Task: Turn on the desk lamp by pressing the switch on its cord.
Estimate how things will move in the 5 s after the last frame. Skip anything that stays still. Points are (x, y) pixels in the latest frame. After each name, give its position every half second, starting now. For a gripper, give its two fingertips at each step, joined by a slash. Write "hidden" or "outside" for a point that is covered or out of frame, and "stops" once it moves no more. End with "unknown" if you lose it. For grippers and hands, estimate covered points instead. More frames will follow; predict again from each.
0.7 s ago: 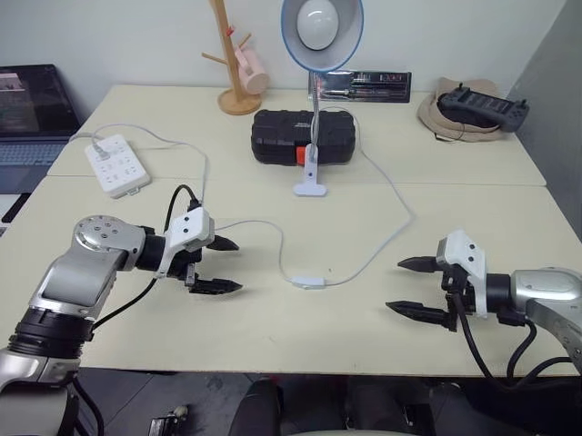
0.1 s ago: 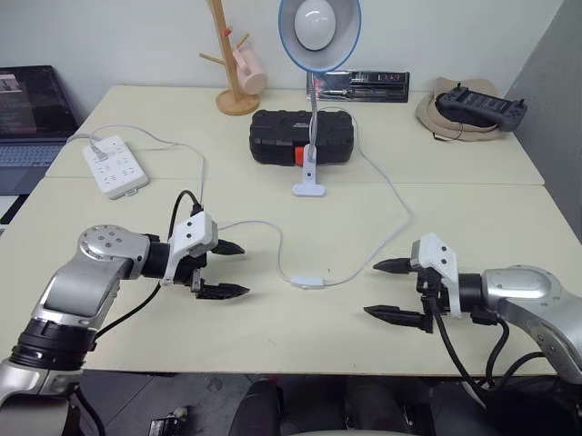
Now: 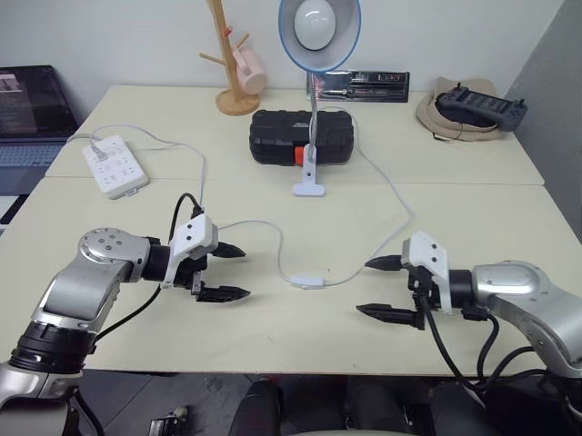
white inline cord switch: (308, 282) (308, 282) (308, 282) (314, 254) (319, 226) (324, 194) (326, 171) (326, 170) (325, 172) stops
left gripper: (246, 254)/(251, 292) (247, 255)/(254, 293) (249, 254)/(256, 294) (247, 243)/(258, 274) (244, 232)/(260, 255) (280, 191)/(292, 199) (314, 154)/(319, 153) (320, 156)/(325, 154) (319, 157)/(323, 155) (313, 158)/(316, 157) (295, 163)/(298, 162)
right gripper: (364, 264)/(356, 307) (341, 265)/(334, 307) (319, 270)/(315, 305) (324, 251)/(320, 272) (328, 233)/(325, 238) (332, 203)/(328, 205) (334, 183)/(330, 184) (333, 181)/(330, 182) (332, 183)/(328, 185) stops

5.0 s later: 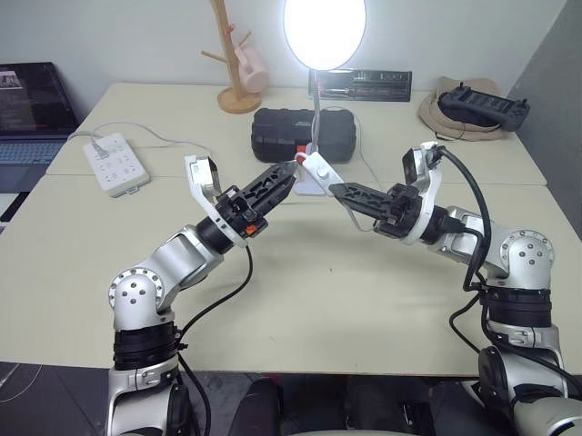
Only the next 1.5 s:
white inline cord switch: (324, 174) (328, 201) (332, 227) (335, 243)
left gripper: (295, 163)/(298, 162) (275, 186)/(286, 195) (255, 209)/(274, 228) (242, 223)/(265, 248)
right gripper: (333, 185)/(328, 187) (339, 204)/(333, 215) (346, 222)/(337, 242) (349, 236)/(339, 268)

